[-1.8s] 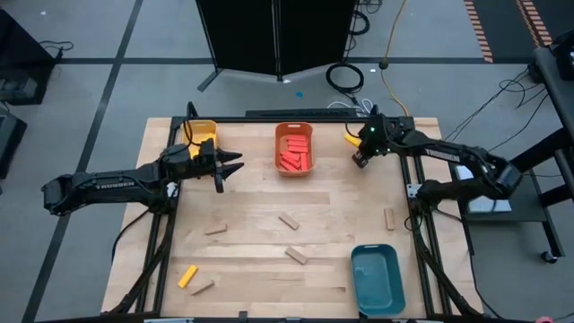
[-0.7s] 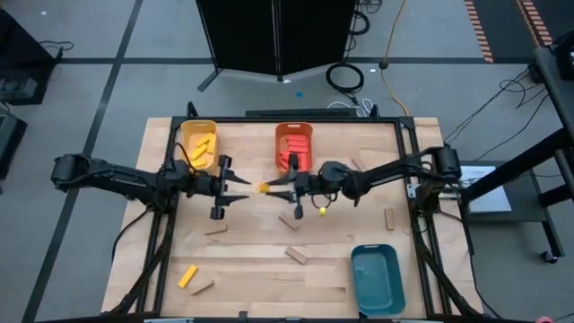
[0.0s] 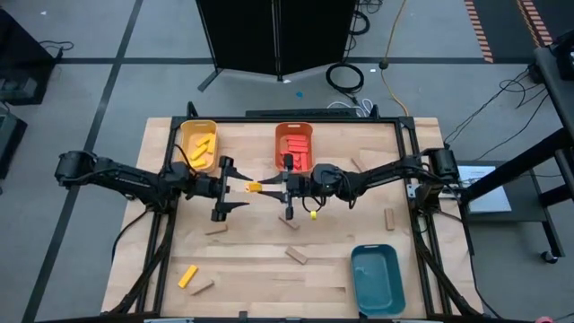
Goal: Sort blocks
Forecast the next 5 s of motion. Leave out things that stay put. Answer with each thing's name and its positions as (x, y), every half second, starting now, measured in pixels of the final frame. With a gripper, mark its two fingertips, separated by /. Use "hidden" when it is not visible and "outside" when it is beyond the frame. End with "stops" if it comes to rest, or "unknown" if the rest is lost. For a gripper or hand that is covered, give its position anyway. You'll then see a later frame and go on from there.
yellow block: (254, 187) (254, 181) (250, 183) (250, 184) (250, 184) (228, 162) (199, 133) (203, 139) stops
robot's left gripper: (252, 182)/(249, 204) (254, 175)/(252, 197) (263, 177)/(261, 199) (262, 180)/(261, 193) (262, 183)/(261, 189) (249, 159)/(252, 164) (196, 129)/(200, 131) (200, 134)/(210, 139) (218, 139)/(226, 146) (243, 188)/(239, 201) (237, 217)/(233, 232)
robot's right gripper: (258, 190)/(258, 185) (258, 185)/(258, 180) (254, 187)/(255, 181) (254, 188)/(255, 183) (254, 189)/(255, 182) (261, 179)/(266, 165) (265, 178)/(270, 164) (263, 177)/(268, 163) (263, 181)/(267, 166) (271, 212)/(275, 199) (284, 221)/(290, 209)

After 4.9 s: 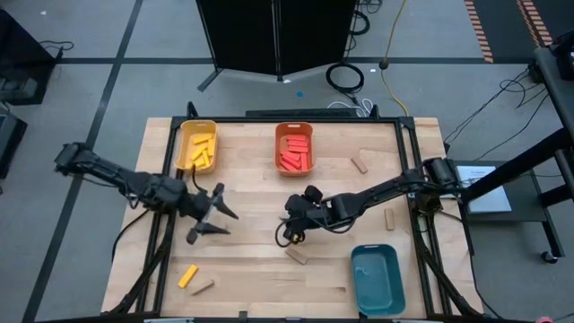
yellow block: (187, 276) (187, 276) (187, 276) (187, 276) (186, 276) (184, 275) hidden hidden (192, 148) (190, 147) hidden
robot's left gripper: (238, 219)/(230, 233) (220, 245)/(220, 259) (188, 261)/(194, 273) (188, 268)/(194, 280) (187, 268)/(192, 278) (205, 260)/(206, 265) (208, 160)/(212, 164) (196, 136)/(201, 138) (196, 145)/(202, 148) (195, 144)/(203, 150) (216, 178)/(220, 187)
robot's right gripper: (283, 219)/(290, 207) (282, 230)/(288, 217) (286, 245)/(290, 232) (285, 258)/(289, 244) (286, 262)/(289, 247) (286, 262)/(290, 247) (285, 258)/(288, 244) stops

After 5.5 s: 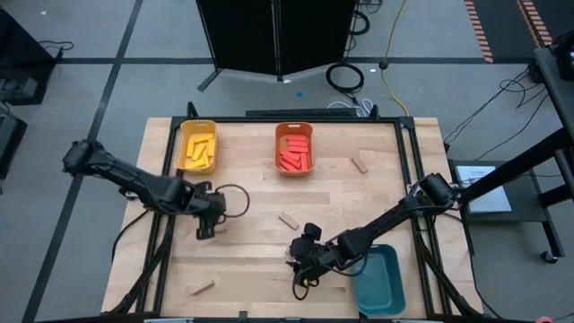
plain wooden block: (215, 229) (215, 229) hidden hidden (261, 245) (266, 248) (267, 248) (267, 248) (295, 255) (317, 261) hidden
robot's left gripper: (218, 208)/(218, 220) (218, 220)/(218, 232) (218, 221)/(219, 233) (221, 227)/(221, 231) (263, 244)/(261, 250) (270, 246)/(268, 253) (271, 246)/(269, 253) (271, 246)/(269, 253) (269, 240)/(265, 255) (254, 253)/(249, 267) (258, 257)/(253, 271)
robot's right gripper: (286, 261)/(290, 246) (286, 260)/(290, 246) (286, 260)/(290, 246) (285, 257)/(289, 243) (274, 263)/(277, 247) (263, 261)/(267, 244) (262, 255)/(266, 238) (261, 252)/(264, 240) (269, 249)/(270, 243) (332, 277)/(335, 272) (374, 281)/(378, 277)

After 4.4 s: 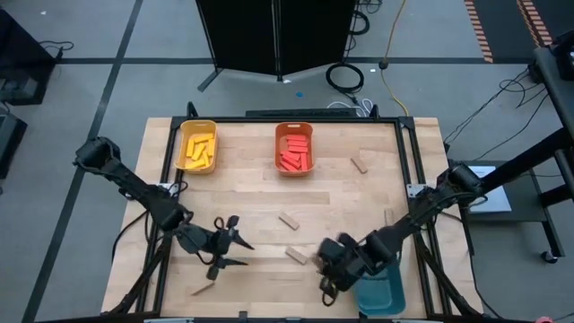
plain wooden block: (317, 261) hidden hidden hidden (361, 283) stops
robot's right gripper: (318, 271)/(321, 266) (373, 280)/(377, 277) (374, 284)/(381, 278) (371, 286)/(379, 278) (302, 262)/(306, 252) (291, 255)/(296, 246) (293, 256)/(298, 246) (294, 256)/(298, 248) (305, 257)/(307, 252) (360, 291)/(363, 287) (381, 272)/(386, 269)

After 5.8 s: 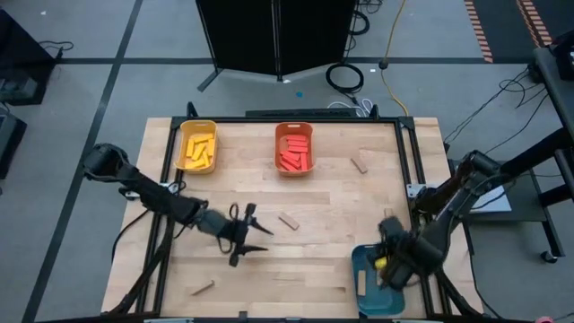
robot's left gripper: (273, 235)/(269, 249) (282, 200)/(275, 214) (277, 178)/(270, 192) (276, 168)/(270, 181) (277, 171)/(270, 184) (277, 169)/(270, 182) (277, 169)/(271, 182) (270, 180)/(261, 192) (259, 190)/(248, 201) (263, 198)/(251, 208) (264, 205)/(252, 215)
robot's right gripper: (383, 249)/(393, 244) (373, 204)/(384, 200) (359, 170)/(368, 165) (357, 166)/(365, 160) (357, 167)/(365, 162) (359, 173)/(364, 169) (336, 184)/(339, 182) (337, 233)/(340, 231) (379, 272)/(384, 271) stops

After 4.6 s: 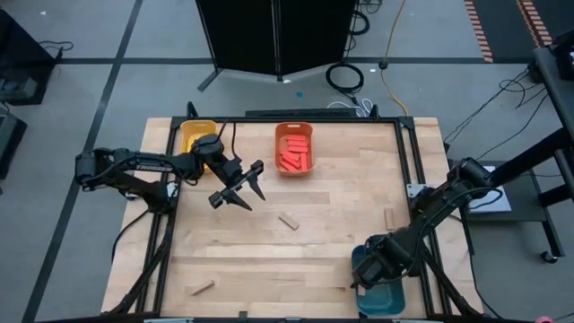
robot's left gripper: (264, 199)/(252, 209) (264, 205)/(252, 215) (264, 205)/(252, 215) (264, 205)/(252, 215) (266, 194)/(256, 205) (247, 166)/(245, 178) (246, 175)/(244, 189) (246, 182)/(243, 195) stops
robot's right gripper: (382, 276)/(387, 276) (379, 272)/(389, 271) (370, 272)/(383, 271) (367, 249)/(378, 248) (321, 205)/(331, 200) (281, 216)/(287, 209) (281, 218)/(288, 210) (284, 222)/(291, 214) (287, 223)/(292, 218) (288, 232)/(290, 228) (341, 261)/(346, 258)

